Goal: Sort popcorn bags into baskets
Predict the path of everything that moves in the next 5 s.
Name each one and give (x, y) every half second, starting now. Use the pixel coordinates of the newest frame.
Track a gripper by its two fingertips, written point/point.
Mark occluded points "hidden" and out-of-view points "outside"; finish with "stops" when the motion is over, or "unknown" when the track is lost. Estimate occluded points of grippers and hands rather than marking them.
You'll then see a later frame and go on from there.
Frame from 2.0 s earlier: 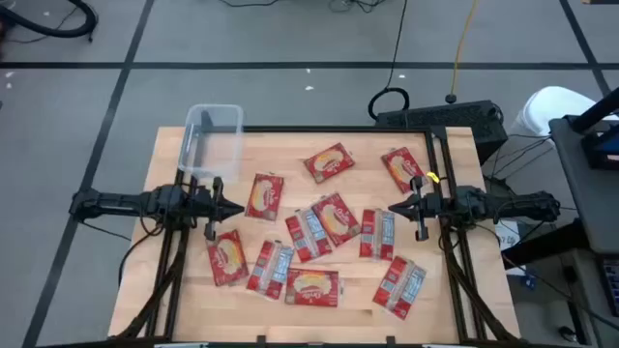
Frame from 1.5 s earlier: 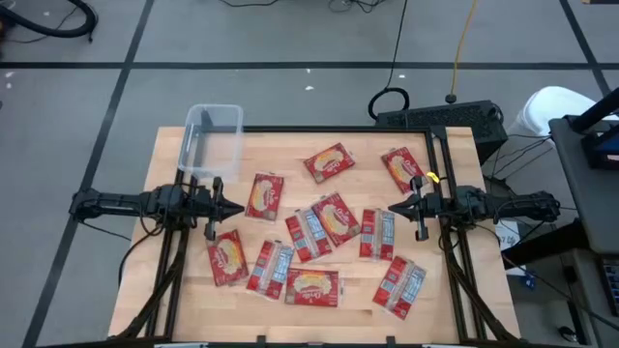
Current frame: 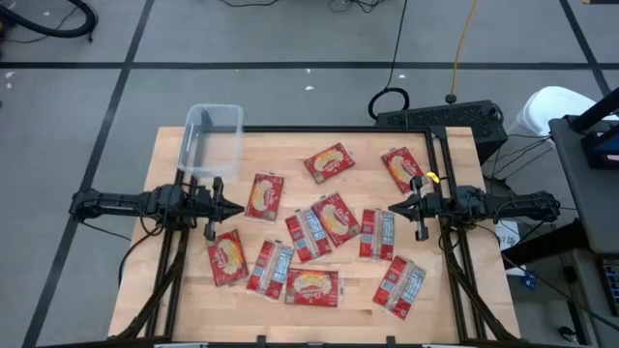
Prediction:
robot's left gripper: (245, 210)/(244, 212) (245, 210)/(244, 212) (245, 210)/(244, 212) (245, 210)/(244, 212) (240, 201)/(239, 203) (238, 181)/(238, 183) (251, 179)/(251, 181) (227, 218)/(228, 218) (222, 255)/(230, 256) (213, 279)/(230, 280) (214, 284)/(230, 286)

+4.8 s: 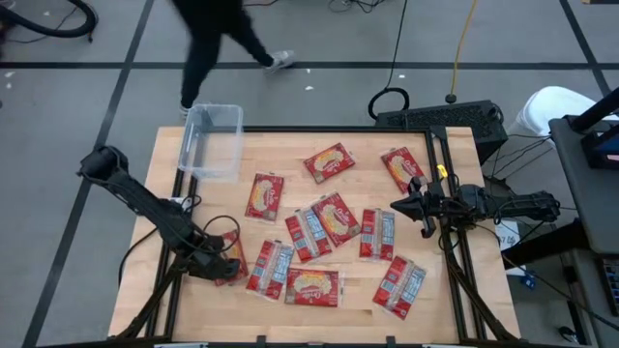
red popcorn bag: (227, 258) (228, 257) (231, 253) (239, 243) (247, 235) (256, 229) (264, 223) (269, 220) (275, 219) (283, 219) (299, 196)
robot's left gripper: (211, 280)/(228, 282) (212, 284)/(228, 287) (216, 279)/(219, 282) (222, 268)/(222, 268) (226, 255)/(226, 255) (234, 242)/(234, 242) (247, 230)/(247, 230) (256, 220)/(256, 220) (265, 217)/(265, 217) (278, 208)/(278, 209) (274, 185)/(279, 193)
robot's right gripper: (390, 206)/(390, 206) (390, 206)/(390, 206) (389, 207)/(389, 207) (377, 205)/(377, 205) (324, 191)/(324, 191) (285, 197)/(287, 194) (280, 214)/(285, 206) (285, 238)/(285, 221) (288, 226)/(289, 210) (289, 222)/(289, 221) (308, 193)/(308, 192)

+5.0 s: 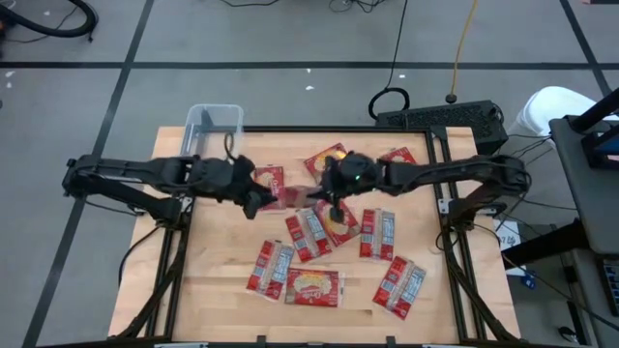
red popcorn bag: (297, 197) (329, 187) (344, 195) (345, 200) (342, 199) (333, 191) (302, 160) (267, 137) (237, 128) (220, 124) (224, 128)
robot's left gripper: (273, 189)/(279, 197) (306, 149)/(313, 164) (335, 178)/(341, 195) (338, 182)/(343, 196) (338, 183)/(342, 200) (334, 187)/(334, 189) (299, 157)/(299, 159) (254, 120)/(254, 121) (222, 109)/(222, 111) (223, 121)/(223, 123) (226, 124)/(227, 125)
robot's right gripper: (307, 195)/(307, 195) (335, 186)/(335, 186) (348, 195)/(348, 195) (346, 200)/(346, 199) (344, 199)/(344, 198) (340, 193)/(340, 192) (340, 176)/(343, 165) (339, 173)/(345, 163) (333, 186)/(338, 178) stops

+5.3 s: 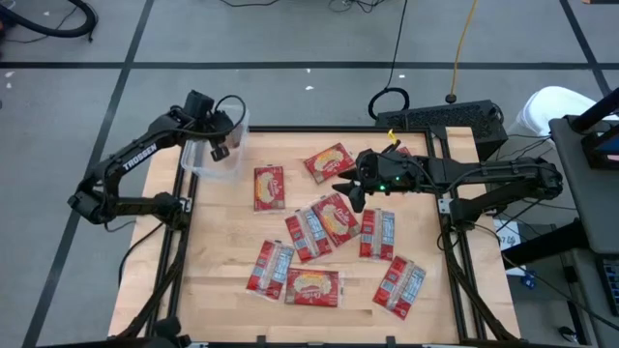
red popcorn bag: (224, 138) (225, 149) (225, 152) (225, 153) (225, 157) stops
robot's left gripper: (227, 131)/(228, 134) (218, 135)/(221, 142) (217, 140)/(217, 141) (214, 148)/(214, 150) (212, 144)/(215, 155) (225, 156)/(228, 160) (226, 153)/(226, 153) (229, 138)/(230, 138) (236, 155)/(237, 156) (246, 168)/(247, 170) (260, 188)/(261, 189)
robot's right gripper: (332, 186)/(338, 176) (335, 169)/(341, 159) (335, 166)/(341, 156) (335, 167)/(341, 157) (335, 167)/(341, 157) (335, 167)/(341, 157) (335, 170)/(340, 161) (352, 173)/(362, 170) (374, 207)/(386, 206) (365, 234)/(380, 231) (343, 222)/(357, 220)

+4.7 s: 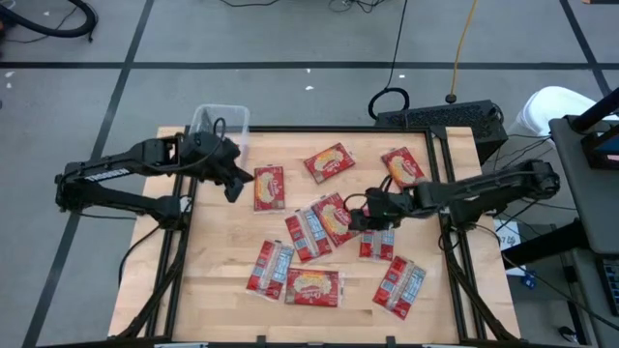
red popcorn bag: (336, 218) (336, 218) (335, 218) (324, 212) (321, 203) (327, 196) (319, 200) (317, 197) (317, 187) (311, 148) (309, 108)
robot's left gripper: (253, 178)/(254, 179) (267, 190)/(268, 191) (278, 192)/(278, 193) (290, 199)/(290, 200) (291, 192)/(294, 196) (294, 159)/(300, 168) (296, 161)/(301, 169) (316, 176)/(318, 181) (318, 170)/(318, 171) (302, 129)/(302, 129) (289, 83)/(290, 83)
robot's right gripper: (348, 227)/(362, 227) (341, 221)/(354, 217) (343, 225)/(351, 220) (333, 219)/(333, 219) (335, 208)/(335, 208) (345, 196)/(345, 196) (336, 199)/(336, 198) (334, 196)/(335, 196) (336, 190)/(338, 187) (355, 164)/(360, 156) (357, 144)/(359, 135)

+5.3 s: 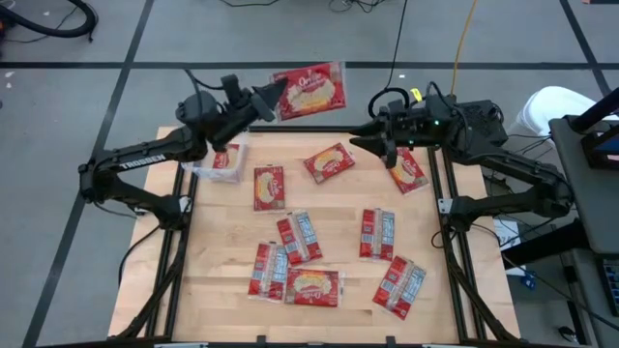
red popcorn bag: (309, 91) (330, 94) (342, 98) (335, 84) (332, 75) (338, 85) (342, 103) (338, 124) (331, 147) (330, 141) (324, 122)
robot's left gripper: (286, 79)/(287, 79) (306, 87)/(306, 88) (319, 95)/(320, 96) (307, 80)/(308, 81) (309, 77)/(310, 77) (312, 76)/(312, 77) (321, 88)/(322, 89) (283, 94)/(284, 96) (310, 139)/(313, 141) (318, 147)/(320, 149) (309, 128)/(309, 128)
robot's right gripper: (350, 139)/(350, 132) (352, 127)/(347, 123) (355, 114)/(350, 110) (353, 104)/(349, 101) (348, 102)/(346, 99) (350, 97)/(350, 93) (352, 96)/(352, 95) (347, 115)/(347, 115) (335, 140)/(335, 140) (335, 136)/(335, 136) (340, 124)/(339, 123)

